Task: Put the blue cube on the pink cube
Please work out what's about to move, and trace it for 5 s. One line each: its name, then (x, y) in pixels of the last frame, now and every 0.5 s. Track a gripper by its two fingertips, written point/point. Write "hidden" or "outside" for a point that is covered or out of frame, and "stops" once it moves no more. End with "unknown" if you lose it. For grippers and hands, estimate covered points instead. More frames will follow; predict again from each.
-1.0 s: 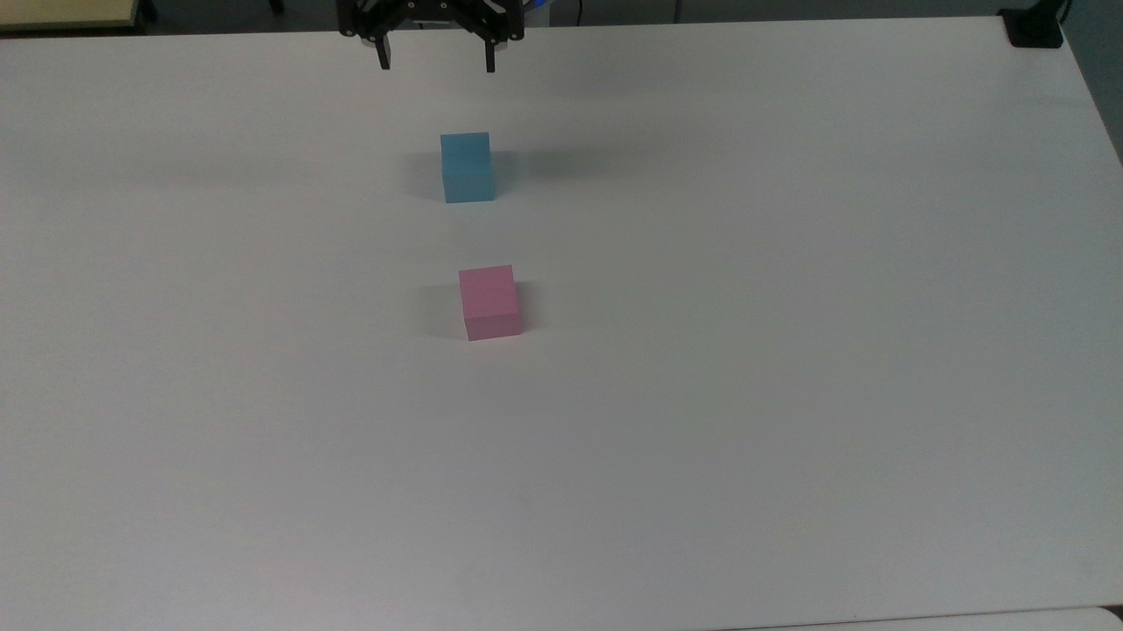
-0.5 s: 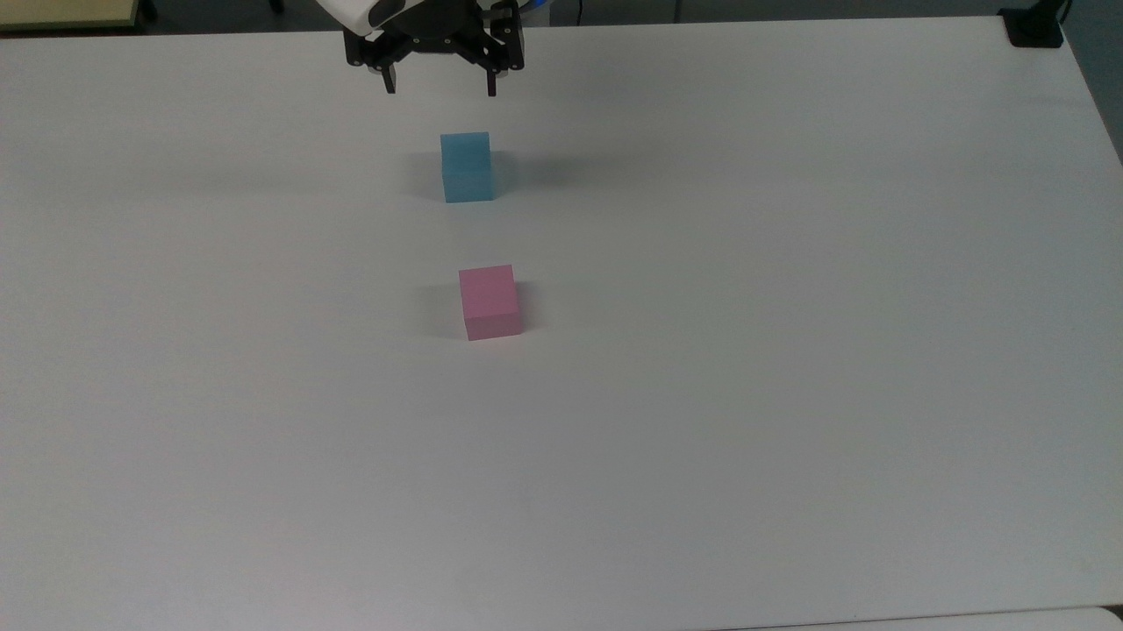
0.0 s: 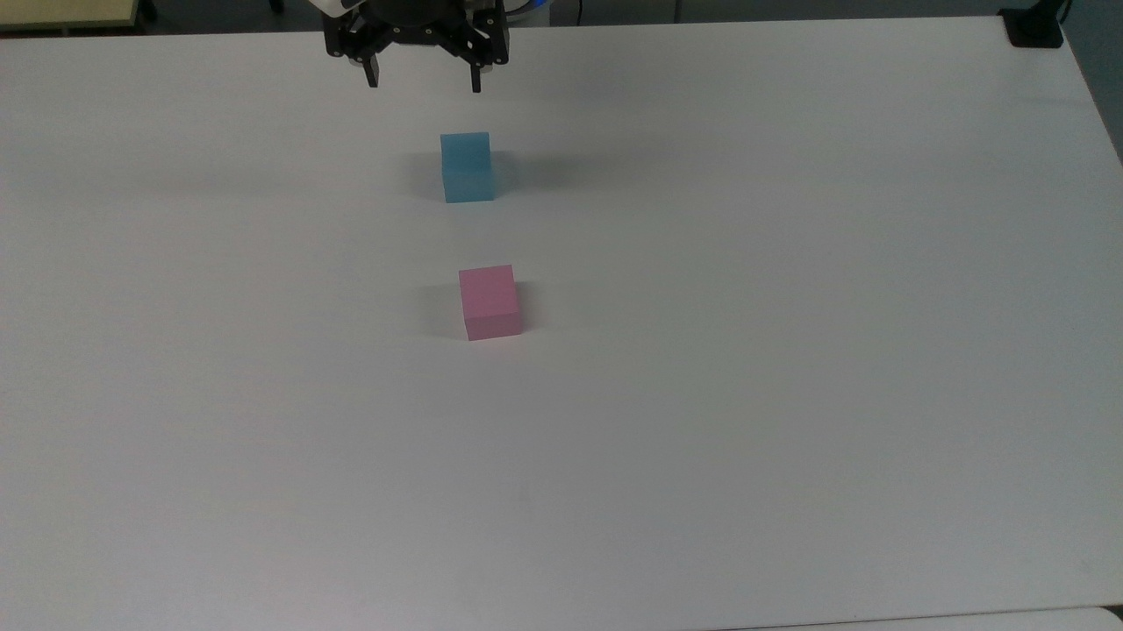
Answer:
blue cube: (467, 167) (467, 167) (467, 167) (467, 167) (467, 167) (464, 176) (466, 199) (473, 267) (475, 271) (485, 277) (491, 280)
black two-finger gripper: (374, 86)/(477, 91) (384, 81)/(486, 86) (395, 107)/(490, 107) (410, 148)/(495, 143) (420, 164)/(495, 157) (434, 179)/(491, 172) (436, 200)/(497, 197) (443, 273)/(503, 267) (446, 277)/(505, 271) (454, 281)/(516, 275) (446, 284)/(530, 279)

